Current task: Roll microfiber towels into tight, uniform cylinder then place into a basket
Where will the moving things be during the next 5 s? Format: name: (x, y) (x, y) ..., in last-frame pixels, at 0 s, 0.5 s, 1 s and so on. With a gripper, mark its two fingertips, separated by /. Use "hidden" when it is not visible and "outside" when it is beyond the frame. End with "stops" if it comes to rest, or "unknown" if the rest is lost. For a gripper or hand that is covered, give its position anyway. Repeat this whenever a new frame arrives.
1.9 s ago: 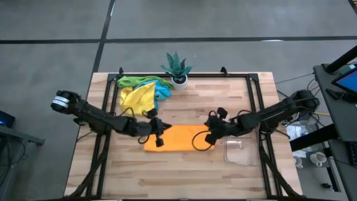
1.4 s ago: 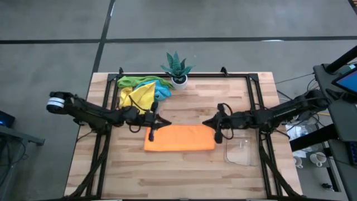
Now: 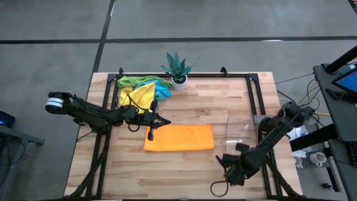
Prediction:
clear plastic basket: (242, 138) (241, 121) (241, 104) (239, 91) (236, 90) (234, 91) stops
robot's left gripper: (171, 123)/(171, 123) (171, 123)/(171, 123) (171, 123)/(171, 123) (171, 123)/(171, 123) (167, 111)/(167, 111) (163, 120)/(163, 120) (159, 123)/(159, 123) (160, 121)/(160, 121) (161, 121)/(161, 121) (161, 121)/(161, 121) (165, 121)/(165, 121)
robot's right gripper: (238, 164)/(238, 164) (239, 147)/(240, 147) (245, 126)/(245, 126) (244, 107)/(244, 107) (225, 112)/(225, 112) (222, 134)/(222, 134) (215, 140)/(217, 137) (209, 137)/(214, 134) (206, 138)/(211, 135) (213, 134)/(213, 134) (212, 133)/(214, 132)

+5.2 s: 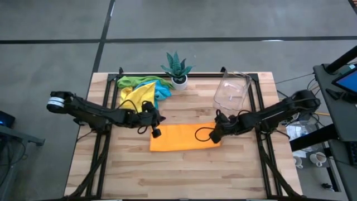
orange microfiber towel: (185, 137) (185, 137) (185, 137) (185, 137) (185, 137) (184, 137) (184, 137) (184, 138) (184, 142) (184, 146) (183, 145)
robot's left gripper: (166, 119)/(166, 119) (167, 125)/(168, 126) (156, 141)/(156, 147) (155, 147)/(154, 152) (152, 148)/(151, 151) (151, 149)/(151, 149) (151, 149)/(151, 149) (151, 150)/(151, 150) (149, 160)/(149, 160) (151, 152)/(151, 152) (151, 146)/(151, 146)
robot's right gripper: (214, 131)/(218, 128) (210, 132)/(214, 125) (212, 142)/(213, 134) (213, 144)/(213, 135) (217, 148)/(216, 140) (217, 149)/(215, 143) (217, 147)/(217, 146) (216, 150)/(216, 147) (220, 156)/(220, 156) (221, 150)/(221, 150) (220, 146)/(220, 146)

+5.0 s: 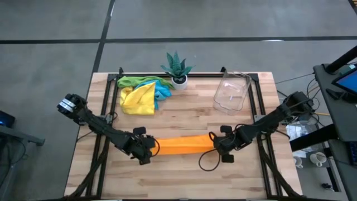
robot's left gripper: (151, 146)/(151, 146) (150, 146)/(150, 146) (150, 145)/(150, 145) (149, 143)/(150, 146) (148, 135)/(150, 140) (164, 140)/(164, 142) (180, 138)/(180, 138) (197, 144)/(197, 144) (203, 143)/(203, 143) stops
robot's right gripper: (220, 147)/(220, 147) (217, 139)/(217, 139) (216, 137)/(216, 137) (215, 138)/(216, 134) (215, 130)/(217, 125) (221, 134)/(223, 129) (218, 140)/(221, 136) (217, 140)/(220, 137) (214, 141)/(217, 138) (211, 143)/(215, 141) (212, 142)/(214, 141)

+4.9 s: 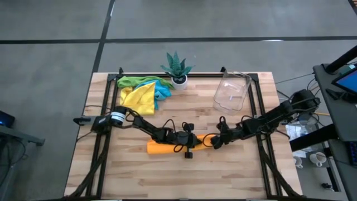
orange microfiber towel: (182, 144) (185, 144) (190, 143) stops
robot's left gripper: (202, 143)/(202, 143) (202, 143)/(202, 143) (201, 143)/(201, 143) (200, 141)/(200, 141) (203, 144)/(203, 144) (202, 143)/(202, 143) (209, 141)/(209, 141) (212, 141)/(212, 141) stops
robot's right gripper: (211, 143)/(214, 141) (216, 141)/(216, 141) (220, 139)/(220, 138) (221, 138)/(222, 138) (219, 137)/(219, 137) (221, 135)/(221, 135) (221, 135)/(221, 135) (221, 135)/(221, 135) (216, 137)/(216, 137) (211, 139)/(212, 139) (209, 139)/(211, 137)

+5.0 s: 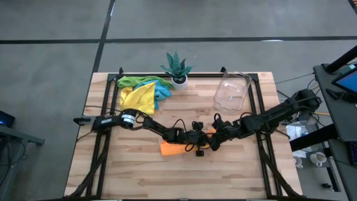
robot's right gripper: (209, 139)/(211, 137) (211, 142)/(214, 136) (231, 132)/(231, 132) (229, 132)/(231, 131) (225, 135)/(231, 133) (221, 137)/(226, 135) (222, 137)/(226, 135) (223, 136)/(225, 135) (226, 135)/(227, 135) (229, 132)/(229, 132) (231, 134)/(233, 133)

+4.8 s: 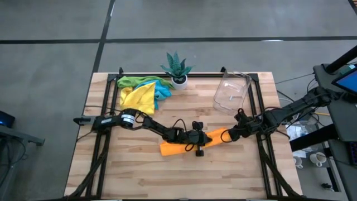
orange microfiber towel: (195, 142) (195, 142) (195, 142) (194, 142) (194, 141) (192, 141) (190, 140) (188, 140) stops
robot's left gripper: (211, 140)/(211, 140) (210, 140)/(210, 140) (210, 140)/(210, 140) (210, 140)/(210, 140) (210, 138)/(210, 138) (210, 138)/(210, 138) (210, 138)/(210, 138) (209, 137)/(209, 137) (209, 137)/(209, 137) (201, 135)/(201, 135) (202, 134)/(202, 134)
robot's right gripper: (230, 131)/(231, 130) (227, 137)/(231, 134) (223, 138)/(228, 135) (226, 135)/(227, 135) (227, 132)/(227, 132) (217, 134)/(217, 134) (212, 134)/(212, 134) (211, 133)/(211, 133) (211, 133)/(211, 133) (209, 134)/(209, 134) (205, 137)/(205, 137)

